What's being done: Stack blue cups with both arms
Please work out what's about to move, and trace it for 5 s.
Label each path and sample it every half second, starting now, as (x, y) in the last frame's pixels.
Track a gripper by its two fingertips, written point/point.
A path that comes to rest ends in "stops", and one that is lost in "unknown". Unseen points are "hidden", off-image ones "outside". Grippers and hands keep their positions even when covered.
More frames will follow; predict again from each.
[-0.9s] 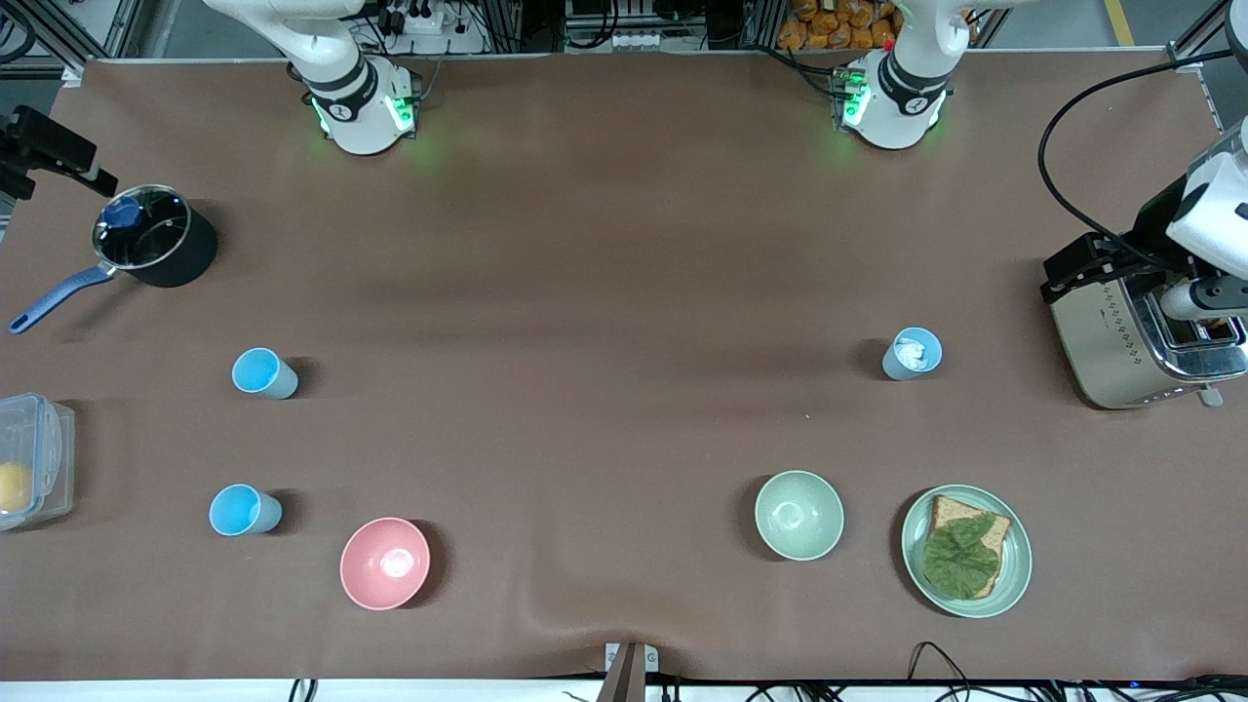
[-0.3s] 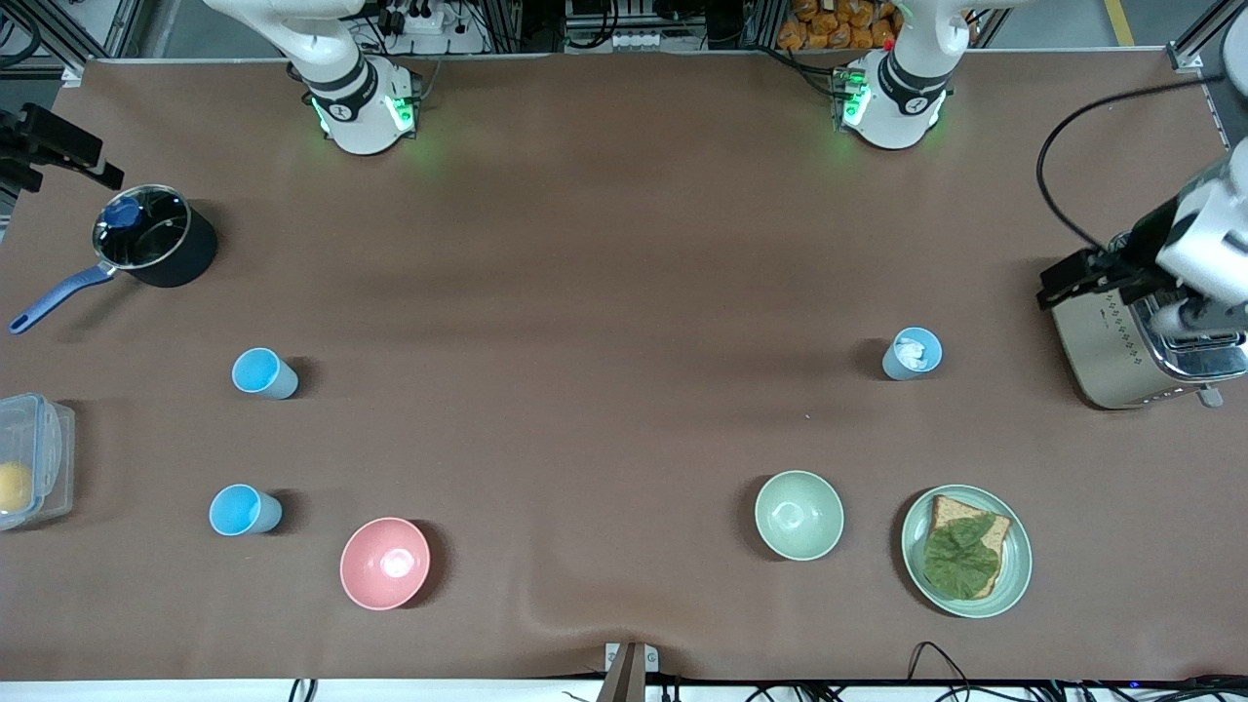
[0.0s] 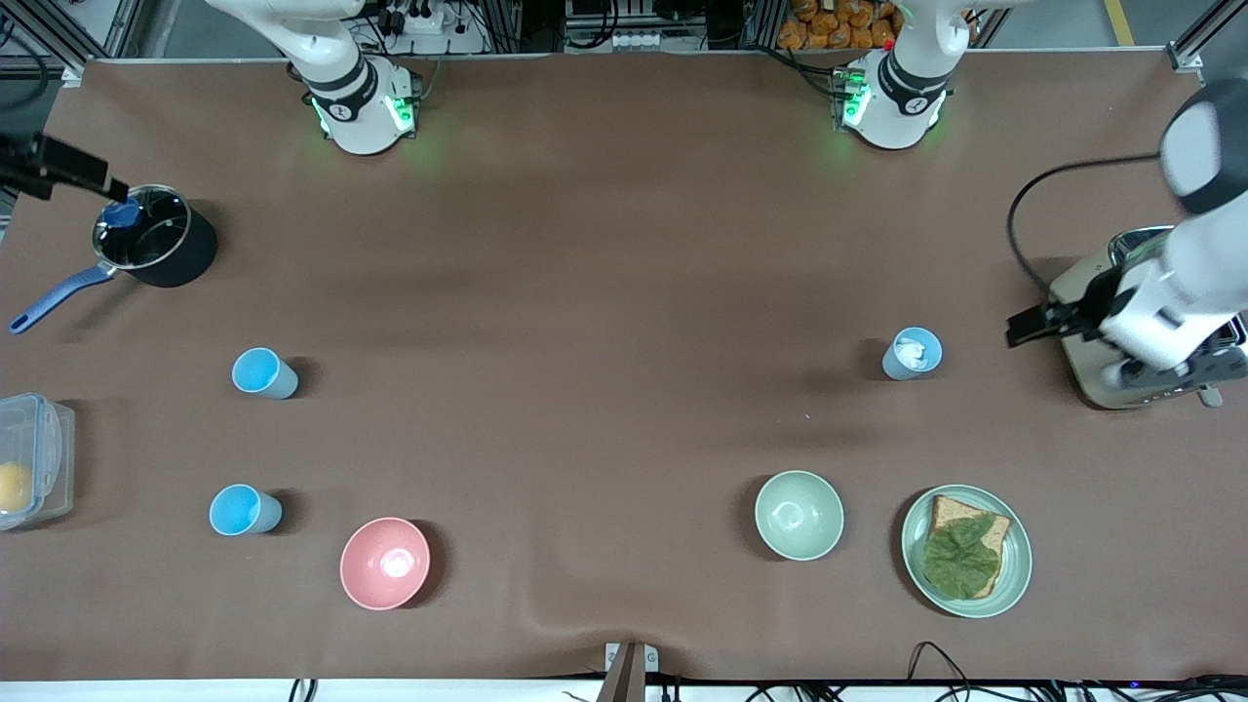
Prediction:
blue cup: (263, 372) (263, 372) (263, 372) (263, 372) (265, 371) (267, 366) (266, 360) (311, 347) (416, 326) (522, 304) (564, 301)
pale blue cup with white contents: (911, 353) (911, 353) (911, 353) (911, 353) (891, 360) (806, 357) (671, 337) (594, 325) stops
robot's left gripper: (1009, 343)/(1075, 337) (959, 355)/(1015, 349) (930, 353)/(981, 347) (921, 351)/(959, 347) (926, 356)/(928, 356) (821, 361)/(823, 360) (656, 328)/(658, 328) (605, 315)/(609, 314) (594, 324)/(633, 315) (688, 319)/(746, 294) (905, 322)/(972, 297)
robot's right gripper: (55, 194)/(125, 197) (115, 314)/(171, 324) (185, 348)/(234, 360) (206, 352)/(253, 364) (234, 355)/(266, 363) (248, 358)/(250, 358) (230, 345)/(232, 346) (261, 353)/(263, 354) (361, 336)/(363, 336) (488, 307)/(490, 308) (562, 284)/(564, 285)

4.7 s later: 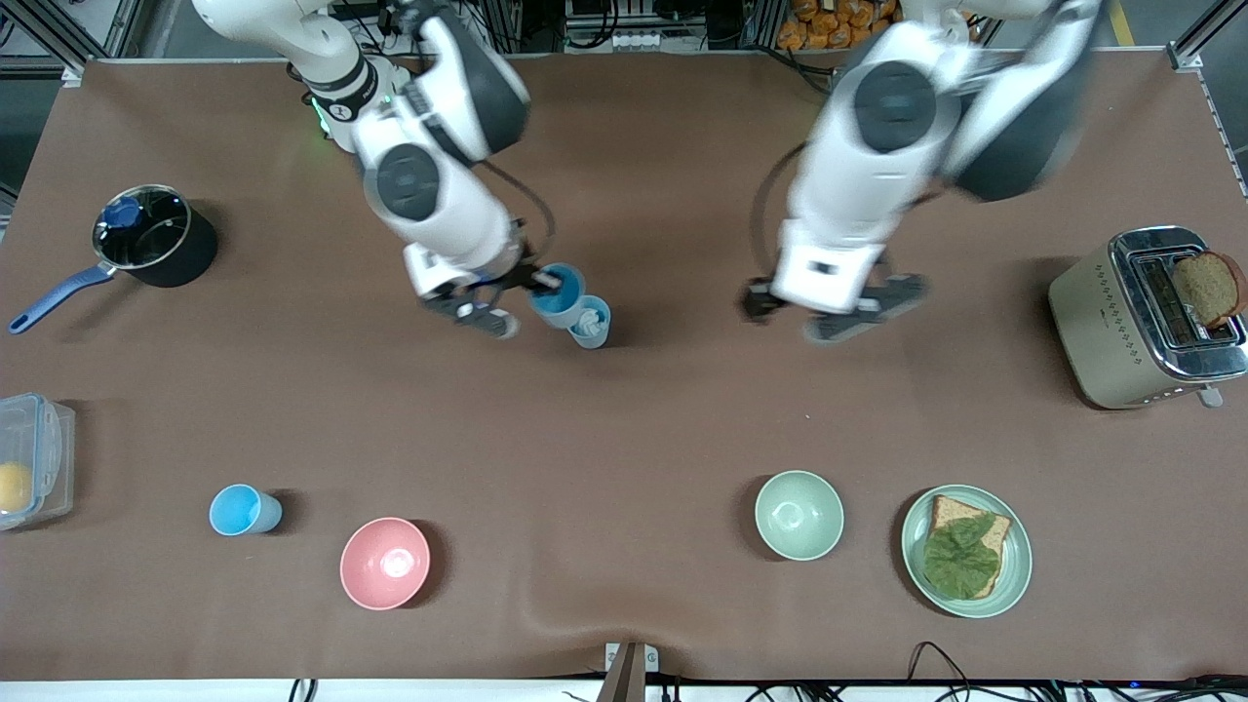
blue cup: (558, 296) (568, 303) (577, 310) stops
robot's left gripper: (759, 317)/(819, 290) (952, 326)/(1019, 301) (996, 332)/(1063, 305) (1033, 323)/(1106, 304) (1065, 313)/(1139, 291) (1084, 300)/(1160, 280) (1083, 291)/(1160, 271) (1035, 272)/(1113, 258) (1031, 258)/(1115, 257) (1036, 264)/(1121, 266) (1028, 266)/(1111, 270)
robot's right gripper: (535, 290)/(537, 290) (560, 293)/(562, 293) (568, 296)/(570, 297) (554, 287)/(586, 303) (418, 285)/(478, 294) (254, 270)/(324, 268) (97, 254)/(169, 240) (83, 223)/(163, 216) (93, 236)/(171, 230) stops

